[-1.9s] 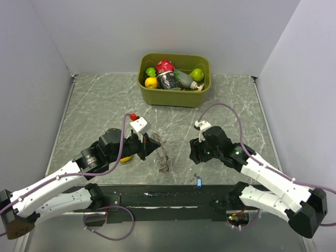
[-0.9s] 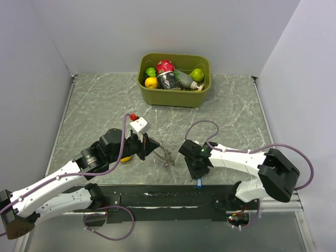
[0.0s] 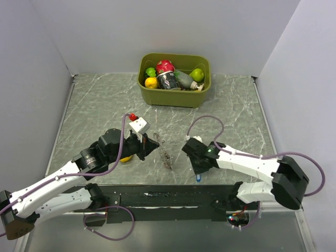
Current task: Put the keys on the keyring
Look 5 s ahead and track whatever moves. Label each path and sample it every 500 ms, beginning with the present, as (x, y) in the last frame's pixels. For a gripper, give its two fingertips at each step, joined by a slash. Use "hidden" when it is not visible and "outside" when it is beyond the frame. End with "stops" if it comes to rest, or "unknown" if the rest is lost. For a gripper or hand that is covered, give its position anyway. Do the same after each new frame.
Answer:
large metal keyring: (163, 151) (162, 151) (165, 163) (168, 159) (171, 161) stops
key with blue tag: (198, 176) (189, 163) (185, 164) (181, 160) (177, 158) (175, 159) (174, 160) (174, 161) (174, 161) (170, 171) (174, 163)
robot's left gripper: (159, 144)/(159, 144) (159, 144)/(159, 144) (163, 151)/(163, 151) (166, 153)/(166, 153) (169, 153)/(169, 153) (170, 155)/(170, 155) stops
robot's right gripper: (198, 172)/(198, 172) (191, 160)/(191, 160) (186, 161)/(186, 161) (180, 156)/(180, 156) (175, 157)/(175, 157) (173, 155)/(173, 155) (173, 156)/(173, 156) (173, 155)/(173, 155) (174, 153)/(174, 153) (174, 153)/(175, 151) (180, 160)/(183, 145)

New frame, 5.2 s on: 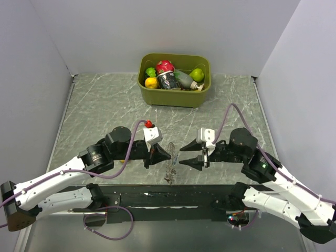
large metal keyring: (171, 162) (172, 166) (172, 167) (173, 168) (173, 168) (174, 168) (175, 168) (173, 165) (171, 163) (168, 162) (167, 159)
key with blue tag: (175, 161) (174, 167) (177, 167) (177, 167) (177, 167) (179, 169) (182, 174) (177, 180) (174, 177) (170, 177) (169, 173)
robot's left gripper: (171, 157)/(171, 157) (171, 156)/(171, 156) (171, 158)/(171, 158) (171, 159)/(171, 159) (170, 148)/(172, 162) (173, 152)/(174, 162) (175, 158)/(175, 158) (170, 156)/(170, 156) stops
robot's right gripper: (178, 161)/(179, 150) (175, 160)/(175, 154) (173, 161)/(173, 152) (171, 158)/(171, 158) (173, 159)/(173, 159) (174, 159)/(174, 159) (175, 157)/(175, 157) (179, 154)/(183, 139) (176, 161)/(176, 152) (175, 158)/(175, 158) (174, 162)/(175, 151)

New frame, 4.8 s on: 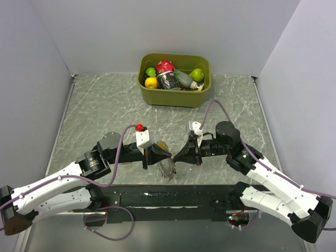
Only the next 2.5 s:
large metal keyring: (166, 161) (169, 157) (184, 150) stops
key with blue tag: (170, 175) (167, 171) (180, 163) (182, 155) (175, 156) (167, 168)
robot's left gripper: (171, 155)/(171, 155) (170, 152)/(170, 152) (184, 142)/(184, 142) (186, 138)/(186, 138) (166, 143)/(175, 148) (148, 134)/(165, 137)
robot's right gripper: (174, 158)/(174, 158) (178, 163)/(182, 144) (182, 158)/(190, 141) (184, 161)/(193, 146) (181, 160)/(190, 147) (178, 159)/(187, 146)

